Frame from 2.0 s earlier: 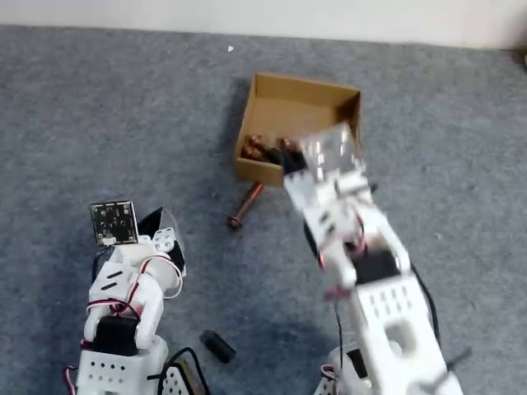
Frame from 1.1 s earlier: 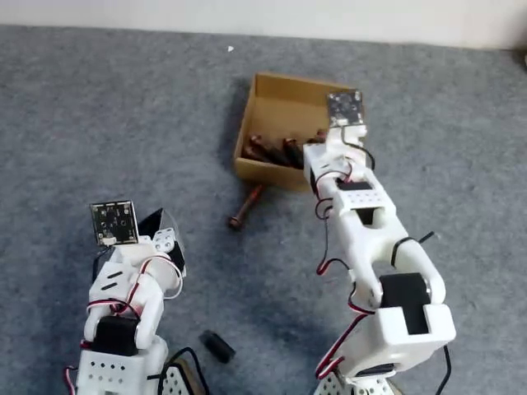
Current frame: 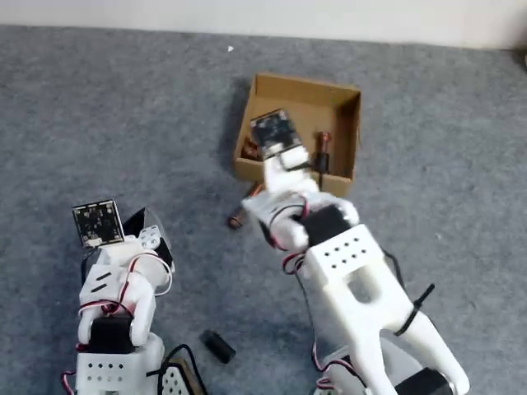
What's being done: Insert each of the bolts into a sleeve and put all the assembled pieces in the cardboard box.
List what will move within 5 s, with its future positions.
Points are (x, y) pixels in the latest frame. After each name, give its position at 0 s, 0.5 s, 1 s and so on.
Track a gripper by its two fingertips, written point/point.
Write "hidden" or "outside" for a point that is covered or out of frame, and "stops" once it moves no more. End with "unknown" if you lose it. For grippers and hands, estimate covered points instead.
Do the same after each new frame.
left gripper: (143, 208)/(148, 208) (115, 205)/(120, 205) (86, 200)/(91, 201) (70, 201)/(75, 201) stops
right gripper: (256, 202)/(271, 196) (233, 271)/(246, 261) (216, 337)/(228, 325) (211, 349)/(225, 335) (210, 355)/(225, 340) (210, 354)/(225, 339) (210, 354)/(223, 341) (209, 355)/(221, 342) (208, 353)/(221, 340) (213, 348)/(225, 335) (214, 349)/(225, 337)

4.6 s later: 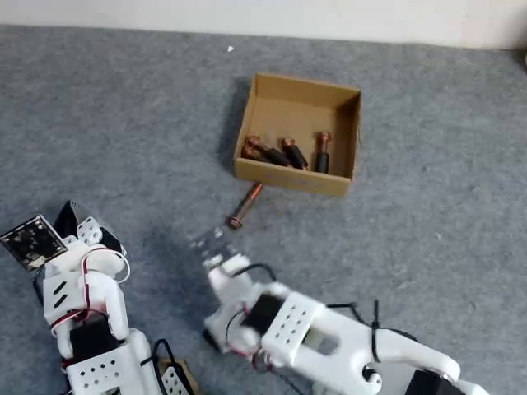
black sleeve: (217, 344) hidden hidden hidden hidden (264, 241) (280, 225) (297, 209) (303, 207) (306, 206) (317, 205)
left gripper: (68, 201)/(73, 201) (68, 201)/(73, 201) (68, 201)/(73, 201) (68, 201)/(73, 201) (68, 201)/(73, 201) (77, 198)/(82, 199) (117, 198)/(123, 200) (159, 203)/(164, 206) (174, 222)/(180, 225) (202, 218)/(213, 225) (226, 211)/(241, 219)
right gripper: (214, 346)/(226, 334) (214, 350)/(225, 338) (213, 354)/(224, 342) (213, 346)/(223, 335) (228, 307)/(238, 297) (252, 254)/(264, 246) (273, 227)/(286, 221) (290, 210)/(304, 207) (295, 209)/(310, 207) (298, 209)/(313, 206) (308, 207)/(324, 205)

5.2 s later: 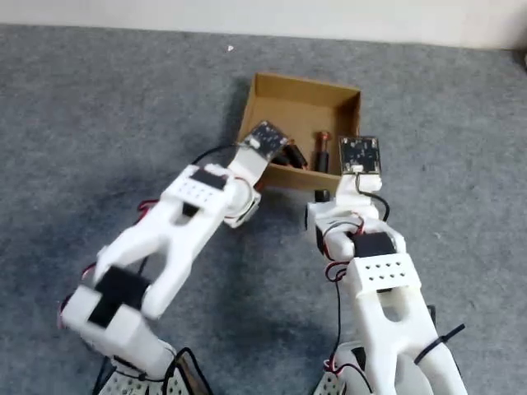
copper bolt: (245, 206) hidden hidden (184, 274) (185, 274) (185, 275) (185, 275) (184, 273) (181, 268) (175, 236) (175, 185)
left gripper: (232, 206)/(249, 214) (236, 207)/(247, 213) (211, 220)/(218, 227) (184, 253)/(186, 262) (170, 259)/(176, 267) (162, 246)/(178, 249) (158, 266)/(179, 260) (159, 274)/(179, 263) (168, 263)/(179, 257) (165, 227)/(174, 222) (165, 177)/(175, 172)

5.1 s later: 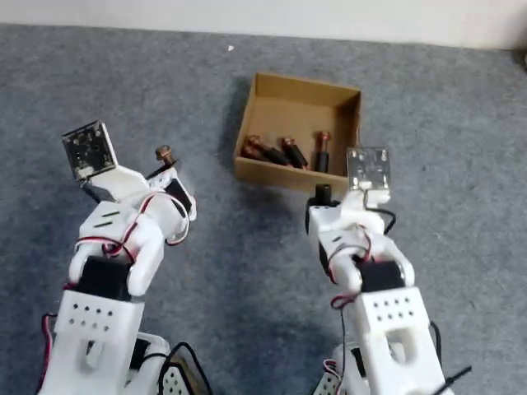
copper bolt: (175, 174) (201, 179) (227, 185) (253, 190) (258, 197) (263, 205) (266, 213) (270, 221) (272, 227) (273, 231) (275, 233)
black sleeve: (324, 197) (306, 207) (287, 217) (269, 226) (271, 227) (272, 227) (273, 229) stops
left gripper: (166, 167)/(176, 162) (190, 170)/(203, 166) (215, 173)/(230, 170) (240, 176)/(257, 174) (245, 183)/(261, 181) (249, 190)/(266, 189) (247, 197)/(268, 198) (244, 203)/(271, 207) (236, 205)/(261, 210) (220, 200)/(234, 202) (203, 196)/(208, 196)
right gripper: (314, 200)/(332, 201) (295, 210)/(313, 208) (277, 220)/(295, 214) (259, 230)/(277, 221) (260, 230)/(278, 220) (262, 231)/(279, 219) stops

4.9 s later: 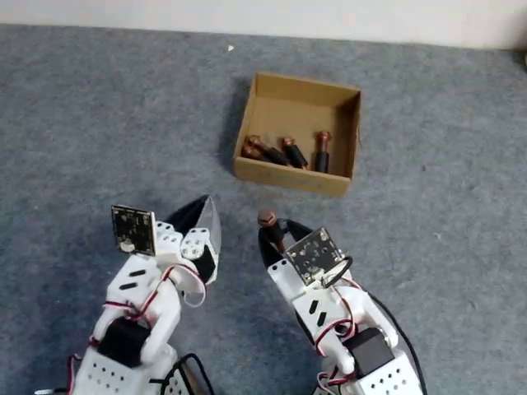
copper bolt with black sleeve: (323, 154) (323, 154) (323, 154) (323, 154) hidden hidden hidden hidden hidden (336, 156) (336, 156)
copper bolt: (274, 234) (279, 231) (284, 229) (290, 219) (302, 180) (312, 149) (313, 155) (314, 160) stops
black sleeve: (273, 233) (278, 231) (283, 229) (289, 219) (301, 177) (311, 146) (312, 154) (314, 160) stops
left gripper: (207, 196)/(212, 196) (191, 196)/(195, 196) (174, 196)/(179, 196) (161, 196)/(166, 196) stops
right gripper: (263, 231)/(281, 222) (267, 232)/(285, 223) (272, 232)/(290, 223) (278, 224)/(296, 216) (292, 183)/(307, 176) (302, 150)/(318, 145) (302, 150)/(323, 147) (303, 151)/(327, 150) (304, 155)/(321, 155) (302, 162)/(314, 159) (301, 166)/(312, 163)

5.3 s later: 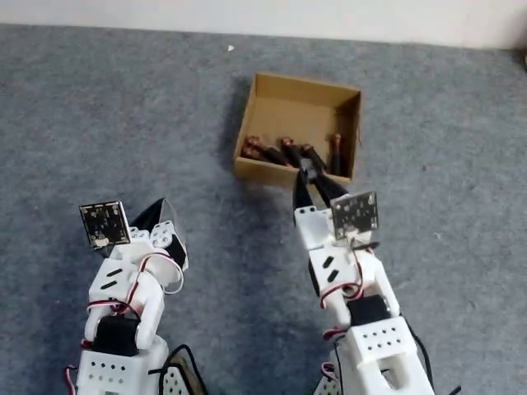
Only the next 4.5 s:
left gripper: (162, 198)/(167, 198) (162, 198)/(167, 198) (162, 198)/(167, 198) (162, 198)/(167, 198) (163, 199)/(167, 199) (163, 211)/(168, 211) (160, 248)/(166, 249) (159, 269)/(165, 270) stops
right gripper: (301, 168)/(311, 166) (307, 164)/(318, 163) (313, 161)/(324, 160) (311, 192)/(322, 192) (308, 231)/(319, 232) (309, 260)/(315, 260) (309, 267)/(316, 267) (310, 278)/(316, 278) stops

